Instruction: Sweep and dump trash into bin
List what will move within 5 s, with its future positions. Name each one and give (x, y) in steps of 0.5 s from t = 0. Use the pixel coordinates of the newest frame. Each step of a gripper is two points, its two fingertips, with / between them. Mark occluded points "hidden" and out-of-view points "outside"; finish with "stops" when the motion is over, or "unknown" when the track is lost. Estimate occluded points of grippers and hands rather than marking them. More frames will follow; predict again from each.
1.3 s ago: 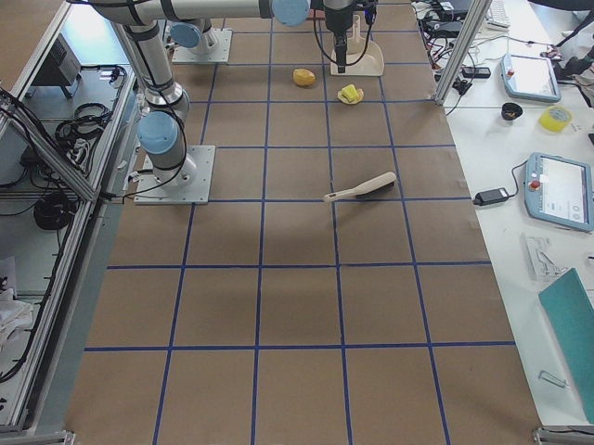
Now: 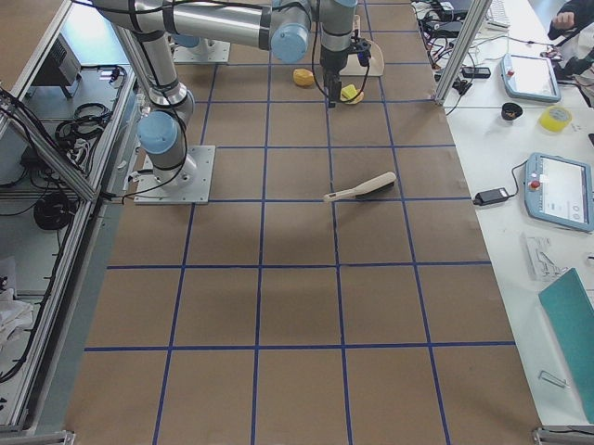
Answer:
beige hand brush with black bristles: (368, 188) (368, 188) (368, 188) (368, 188) (370, 181) (373, 172) (376, 164) (376, 149) (371, 134) (365, 120) (359, 106)
robot's left gripper: outside/(331, 1) outside/(343, 3) outside/(353, 2) (340, 12)/(359, 10) (346, 23)/(364, 20) (345, 26)/(363, 23) (345, 29)/(363, 27) (349, 31)/(361, 30) (354, 28)/(361, 27) (356, 34)/(363, 34) (357, 39)/(364, 39)
robot's right gripper: (328, 87)/(332, 106) (325, 144)/(336, 164) (334, 180)/(352, 198) (326, 190)/(341, 209) (327, 193)/(338, 208) (331, 199)/(335, 204) (335, 174)/(339, 180) (330, 129)/(330, 134) (327, 104)/(325, 108) (327, 96)/(325, 101) (321, 85)/(320, 90)

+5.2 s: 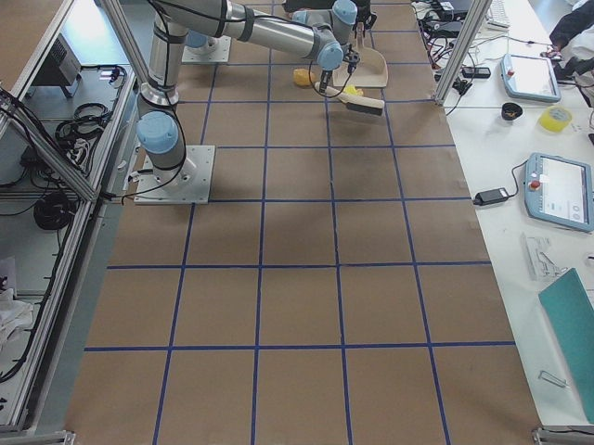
beige hand brush with black bristles: (357, 102) (353, 92) (349, 83) (341, 76) (321, 77) (300, 79) (302, 70) (313, 58) (341, 81) (367, 105) (367, 140)
beige dustpan: (360, 65) (360, 65) (359, 65) (355, 64) (338, 61) (320, 58) (315, 57) (316, 56) (330, 41) (343, 28) hidden
yellow sponge piece: (350, 95) (352, 83) (354, 71) (352, 61) (335, 58) (319, 54) (314, 51) (314, 48) hidden hidden hidden
orange bread-like lump: (303, 77) (303, 77) (303, 77) (304, 77) (304, 76) (304, 76) (315, 65) (329, 51) (344, 39) (358, 29) hidden
robot's left gripper: (357, 40)/(364, 40) (357, 41)/(364, 40) (358, 41)/(365, 40) (357, 32)/(364, 32) (338, 30)/(345, 31) (323, 29)/(329, 31) (322, 29)/(329, 30) (323, 29)/(330, 30) (327, 32)/(334, 33) (340, 3)/(348, 2) outside
robot's right gripper: (318, 81)/(317, 86) (318, 59)/(317, 64) (317, 52)/(317, 57) (297, 56)/(295, 59) (279, 54)/(276, 56) (271, 54)/(267, 56) (270, 47)/(268, 52) (277, 48)/(276, 53) (293, 56)/(293, 60) (326, 94)/(326, 99) (330, 149)/(329, 155)

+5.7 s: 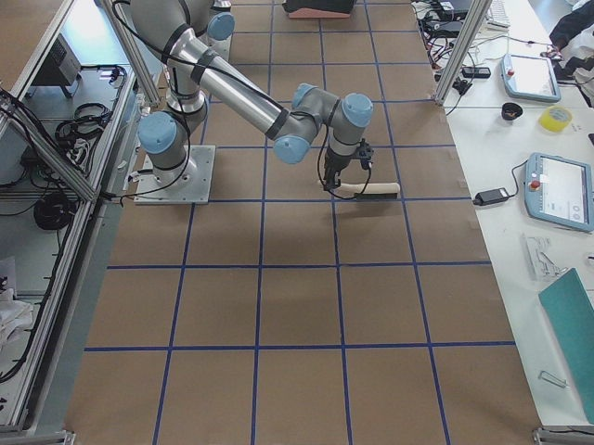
beige dustpan: hidden hidden hidden hidden hidden hidden hidden hidden (360, 29) (362, 41) (362, 48)
robot's left gripper: outside outside outside outside outside outside outside outside (357, 4)/(364, 3) (359, 18)/(366, 17) (358, 23)/(365, 23)
robot's right gripper: (326, 184)/(327, 190) (327, 182)/(328, 189) (327, 181)/(328, 188) (327, 183)/(327, 189) (326, 183)/(327, 190) (334, 173)/(335, 194) (347, 137)/(349, 159) (341, 82)/(341, 103) (336, 55)/(335, 74) (334, 50)/(334, 69) (331, 45)/(332, 63)

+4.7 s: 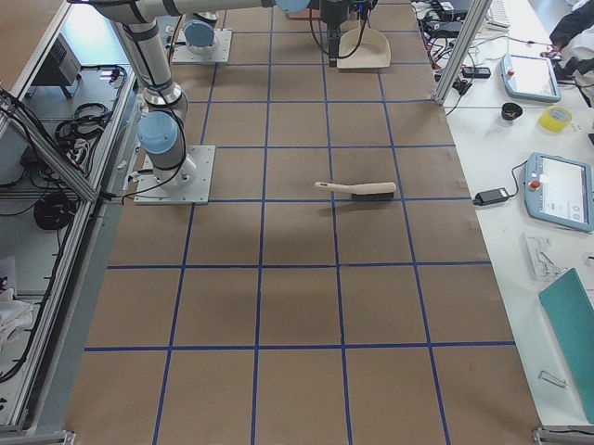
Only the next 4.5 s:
beige dustpan: (363, 47) (362, 49) (361, 51) (359, 53) (357, 55) (355, 57) stops
robot's left gripper: (358, 21)/(365, 20) (357, 24)/(364, 24) (355, 26)/(362, 26) (353, 27)/(360, 27) (353, 29)/(360, 29) (352, 31)/(359, 31) (351, 29)/(361, 29) (354, 16)/(366, 17) outside outside
robot's right gripper: (333, 48)/(333, 67) (329, 44)/(332, 62) (328, 41)/(331, 59) stops

